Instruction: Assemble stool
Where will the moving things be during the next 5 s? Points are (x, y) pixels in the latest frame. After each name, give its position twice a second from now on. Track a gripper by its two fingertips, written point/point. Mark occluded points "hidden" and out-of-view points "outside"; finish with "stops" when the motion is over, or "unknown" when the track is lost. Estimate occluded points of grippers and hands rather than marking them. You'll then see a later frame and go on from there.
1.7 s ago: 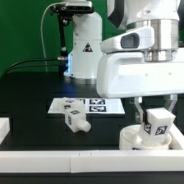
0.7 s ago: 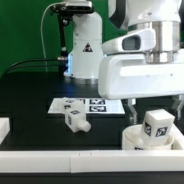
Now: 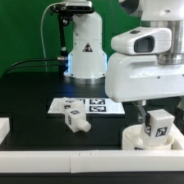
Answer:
white stool leg: (157, 130) (161, 130) (166, 129) (163, 129) stops
gripper: (146, 123)/(177, 118) (154, 121)/(172, 120) (157, 120)/(177, 121) (154, 118)/(170, 122) (155, 117)/(166, 122) (145, 112)/(172, 120) (141, 111)/(177, 113) (151, 113)/outside (157, 117)/(178, 109) (168, 119)/(172, 108) (168, 127)/(162, 112)

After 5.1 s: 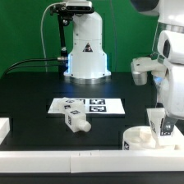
white stool leg: (162, 129) (161, 129) (160, 129) (163, 128) (166, 128) (168, 128) (170, 128) (170, 129) (169, 130) stops
gripper: (166, 129)/(160, 114) (162, 126)/(162, 117) (157, 125)/(166, 119) (156, 122)/(173, 120) (159, 119)/(178, 122) (162, 118)/(178, 123) (170, 119)/(177, 126) (174, 119)/(174, 127) (179, 120)/(176, 127) (175, 111)/outside (169, 109)/outside

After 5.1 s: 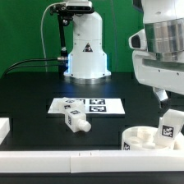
white stool leg: (169, 130) (169, 130) (169, 130) (170, 130) (170, 130) (168, 131) (165, 133) (163, 133) (159, 133) (140, 132) (134, 131)
gripper: (168, 109)/outside (161, 111)/outside (164, 114)/outside (164, 118)/outside (163, 124)/(173, 114) (165, 128)/(171, 117) (163, 124)/(172, 120) (154, 124)/(172, 122) (150, 123)/(170, 124) (136, 121)/(152, 125) (131, 117)/(141, 124)

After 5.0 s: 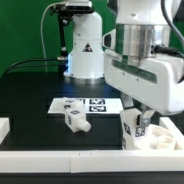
gripper: (131, 117)/(141, 124) (124, 109)/(141, 120) (115, 100)/(135, 109) (109, 101)/(130, 108) (101, 94)/(129, 99) (84, 98)/(117, 98) (74, 102)/(104, 98) (63, 113)/(88, 106) (65, 116)/(89, 110) (65, 125)/(89, 118) (70, 121)/(81, 118)

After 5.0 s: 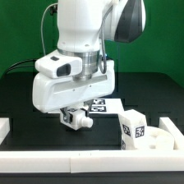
white stool leg: (75, 118) (61, 116) (53, 116) (46, 116) (52, 118) (49, 118) (51, 120) stops
gripper: (70, 121)/(81, 118) (58, 119)/(65, 114) (52, 119)/(54, 113) (48, 119)/(45, 112) (64, 120)/(55, 113) (58, 119)/(47, 113) (60, 119)/(47, 114) (64, 117)/(41, 106) (55, 118)/(47, 103) (47, 116)/(51, 103) (42, 114)/(64, 107)

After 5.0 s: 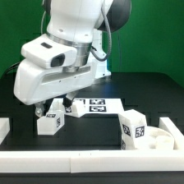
white stool leg: (51, 120) (51, 120) (51, 120) (51, 120) (51, 120) (51, 120) (51, 118) (50, 113) (50, 108) (69, 92) (96, 77)
gripper: (42, 114)/(64, 107) (40, 112)/(68, 109) (32, 115)/(62, 118) (31, 114)/(60, 117) (35, 113)/(63, 116) (31, 119)/(58, 124) (36, 121)/(62, 128) (42, 123)/(55, 126) (44, 102)/(59, 104) (54, 98)/(70, 100) (86, 75)/(103, 77)

